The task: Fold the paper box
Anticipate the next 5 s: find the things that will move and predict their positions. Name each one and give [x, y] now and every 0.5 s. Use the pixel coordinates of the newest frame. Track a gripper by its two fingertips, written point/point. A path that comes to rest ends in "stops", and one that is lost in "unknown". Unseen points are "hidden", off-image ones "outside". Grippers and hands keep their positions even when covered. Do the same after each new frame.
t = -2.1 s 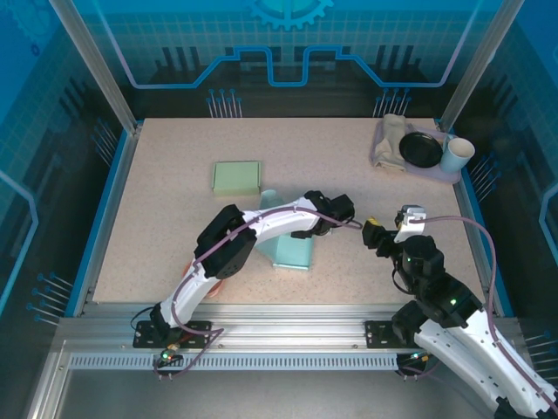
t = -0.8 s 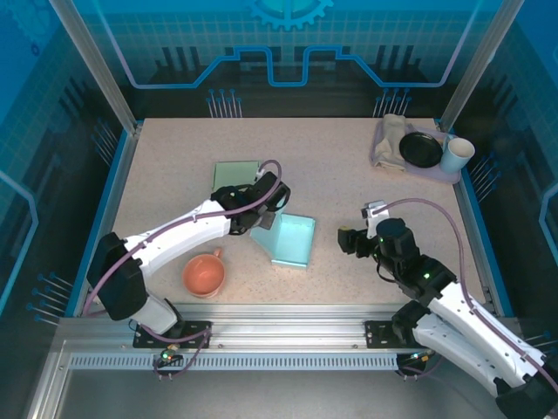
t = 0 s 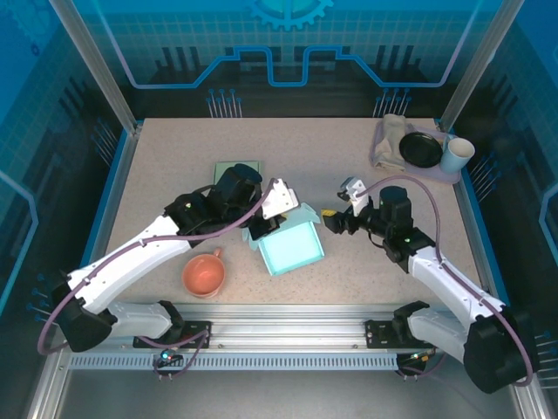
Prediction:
light blue paper box: [285, 239] [287, 246] [288, 250] [286, 247] [287, 251] [289, 249] [286, 245] [285, 245] [287, 246] [288, 247] [290, 252]
robot's left gripper: [285, 213]/[285, 213] [289, 222]/[289, 222] [290, 224]/[290, 224] [289, 223]/[290, 223] [291, 224]/[291, 224] [294, 227]/[294, 227] [290, 221]/[290, 222] [290, 222]/[290, 222] [293, 225]/[293, 225] [294, 227]/[294, 227] [296, 230]/[296, 230]
robot's right gripper: [323, 210]/[338, 195] [308, 231]/[313, 211] [308, 239]/[310, 216] [323, 222]/[331, 204] [314, 236]/[316, 216] [310, 243]/[310, 225] [322, 225]/[328, 205] [319, 232]/[323, 213] [313, 238]/[314, 221] [311, 239]/[311, 227] [311, 238]/[311, 232]

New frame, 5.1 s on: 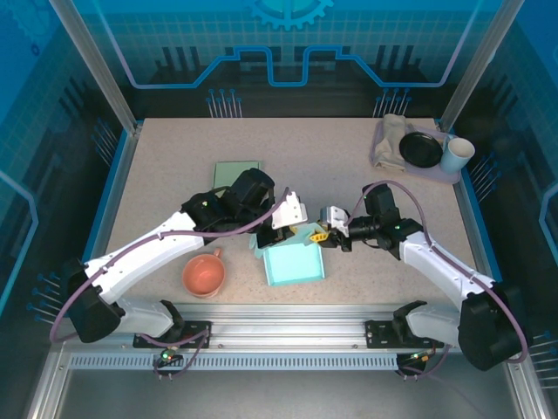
light blue paper box: [290, 253] [286, 243] [283, 243] [282, 247] [281, 249] [279, 247] [285, 245] [287, 245] [284, 246] stops
robot's left gripper: [296, 230]/[296, 230] [272, 186]/[289, 204] [226, 191]/[252, 182] [251, 217]/[269, 202] [258, 229]/[274, 216] [250, 241]/[266, 230] [247, 240]/[263, 229] [250, 241]/[267, 230] [252, 240]/[269, 230] [251, 240]/[268, 230] [245, 238]/[265, 227]
robot's right gripper: [311, 237]/[311, 233] [311, 230]/[311, 230] [307, 231]/[307, 231] [306, 233]/[306, 233] [305, 237]/[305, 235] [305, 245]/[309, 228] [321, 222]/[340, 209] [325, 217]/[349, 210] [307, 215]/[330, 205] [303, 220]/[326, 208] [302, 241]/[323, 228]

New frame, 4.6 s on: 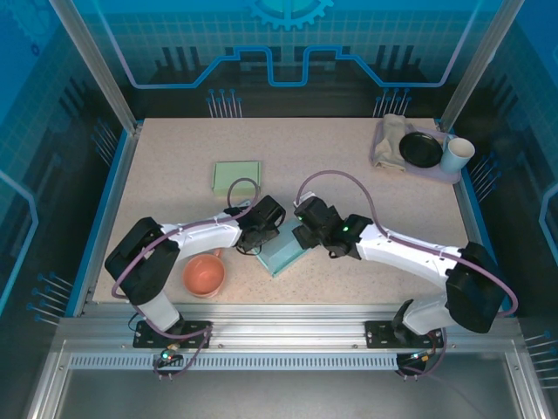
light blue paper box: [282, 246] [283, 248] [289, 244] [302, 231] [308, 227] stops
robot's left gripper: [251, 240]/[268, 230] [245, 241]/[266, 231] [248, 255]/[268, 245] [270, 228]/[288, 221] [273, 222]/[292, 217] [277, 216]/[295, 214] [269, 220]/[295, 214] [270, 241]/[294, 225] [271, 249]/[295, 231] [279, 239]/[302, 220] [282, 240]/[305, 222]
robot's right gripper: [303, 230]/[325, 217] [300, 242]/[321, 230] [302, 240]/[323, 233] [318, 234]/[339, 231] [328, 215]/[347, 215] [321, 219]/[336, 218] [327, 222]/[338, 223] [328, 222]/[340, 223] [329, 225]/[340, 227] stops

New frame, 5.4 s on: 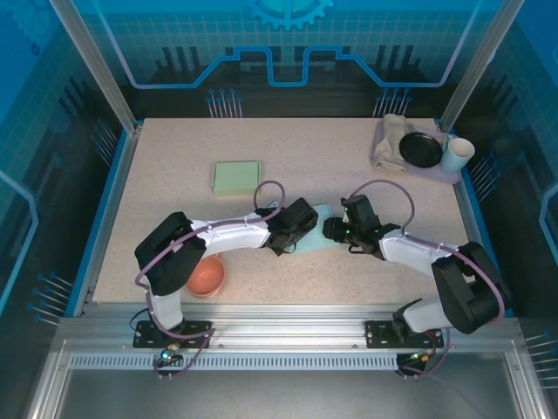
robot's left gripper: [283, 242]/[305, 224] [283, 245]/[304, 228] [284, 245]/[303, 228] [284, 244]/[302, 229] [281, 238]/[300, 224] [280, 230]/[301, 218] [281, 232]/[300, 218] [284, 232]/[302, 217] stops
robot's right gripper: [327, 227]/[337, 229] [327, 227]/[337, 229] [326, 227]/[337, 229] [326, 227]/[337, 228] [323, 230]/[334, 232] [323, 237]/[333, 239] [324, 236]/[334, 238] [325, 234]/[338, 236] [330, 235]/[346, 237] [333, 236]/[345, 238] [330, 237]/[340, 239]

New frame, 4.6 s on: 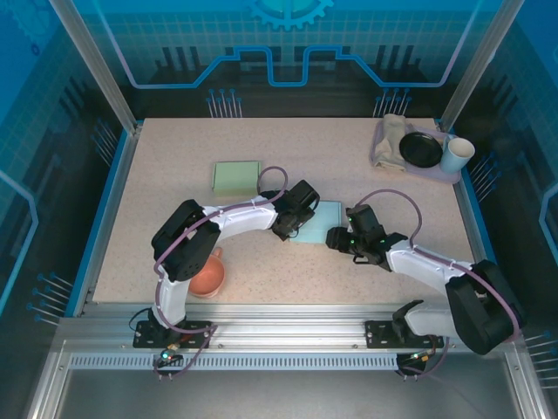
robot's right gripper: [330, 237]/[342, 240] [331, 237]/[341, 239] [332, 235]/[342, 237] [334, 233]/[343, 235] [331, 228]/[340, 229] [331, 229]/[340, 231] [331, 224]/[343, 225] [330, 210]/[347, 211] [332, 209]/[341, 211] [335, 212]/[343, 216] [336, 212]/[344, 216]

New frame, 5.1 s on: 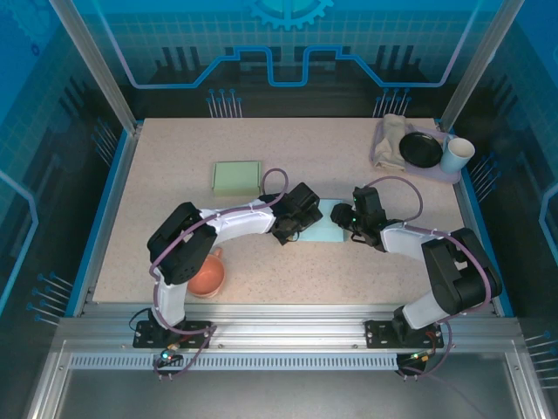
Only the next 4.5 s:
robot's right gripper: [336, 212]/[344, 216] [336, 213]/[344, 216] [336, 213]/[344, 216] [336, 214]/[345, 217] [345, 227]/[355, 232] [342, 234]/[351, 238] [338, 233]/[345, 235] stops

